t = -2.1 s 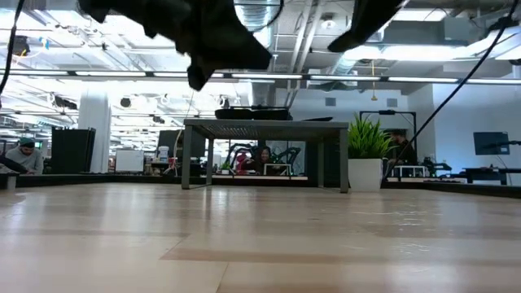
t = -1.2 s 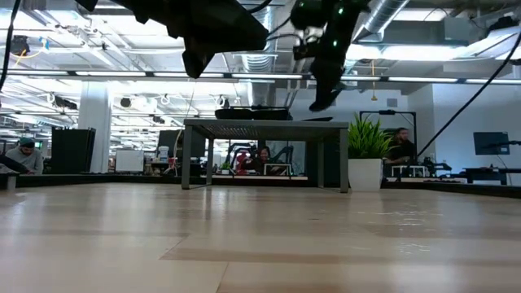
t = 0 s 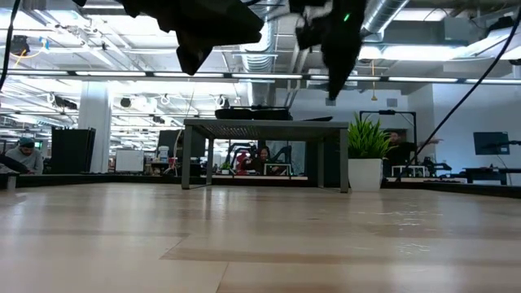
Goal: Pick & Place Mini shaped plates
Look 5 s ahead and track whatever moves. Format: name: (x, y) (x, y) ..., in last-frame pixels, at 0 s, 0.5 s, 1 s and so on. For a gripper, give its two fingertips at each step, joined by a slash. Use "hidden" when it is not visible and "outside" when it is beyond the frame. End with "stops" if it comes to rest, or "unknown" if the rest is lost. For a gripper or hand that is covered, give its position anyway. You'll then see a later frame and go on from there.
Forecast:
small dark plate: (336, 81) hidden hidden hidden hidden hidden hidden hidden hidden (210, 131) (261, 138)
robot's left gripper: (261, 38)/(262, 28) (250, 20)/(250, 7) outside outside outside outside outside outside outside (205, 148)/(205, 148) (247, 150)/(247, 150)
robot's right gripper: (328, 101)/(328, 102) outside outside outside outside outside outside outside outside outside (265, 121)/(255, 114)

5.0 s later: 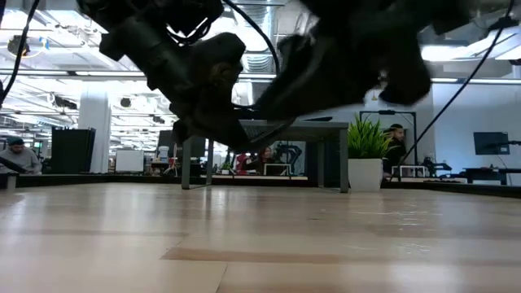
small dark plate: (262, 137) (250, 149) (252, 152) (264, 159) (284, 153) (343, 82) (323, 94) (314, 109) (313, 119) stops
robot's left gripper: (248, 149)/(248, 149) (236, 158)/(236, 157) (239, 154)/(240, 153) (245, 149)/(247, 147) (246, 149)/(248, 147) (248, 148)/(250, 145) (251, 145)/(254, 143) (251, 145)/(254, 143) (251, 144)/(253, 142) (230, 40)/(231, 38) (137, 38)/(136, 35)
robot's right gripper: (267, 109)/(256, 104) (247, 160)/(242, 150) (249, 163)/(248, 161) (250, 163)/(250, 163) (274, 170)/(274, 170) (340, 77)/(340, 77) (309, 100)/(309, 100) (299, 103)/(300, 103) (295, 99)/(297, 98) outside/(346, 4) (413, 31)/(408, 38)

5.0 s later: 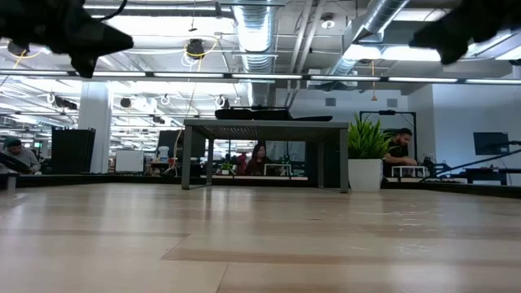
robot's left gripper: (135, 42)/(134, 39) (120, 33)/(118, 30) (119, 60)/(117, 59) (121, 74)/(118, 73) (121, 83)/(118, 82) stops
robot's right gripper: (413, 34)/(408, 41) (431, 57)/(424, 63) (432, 81)/(425, 85) (431, 74)/(424, 80) stops

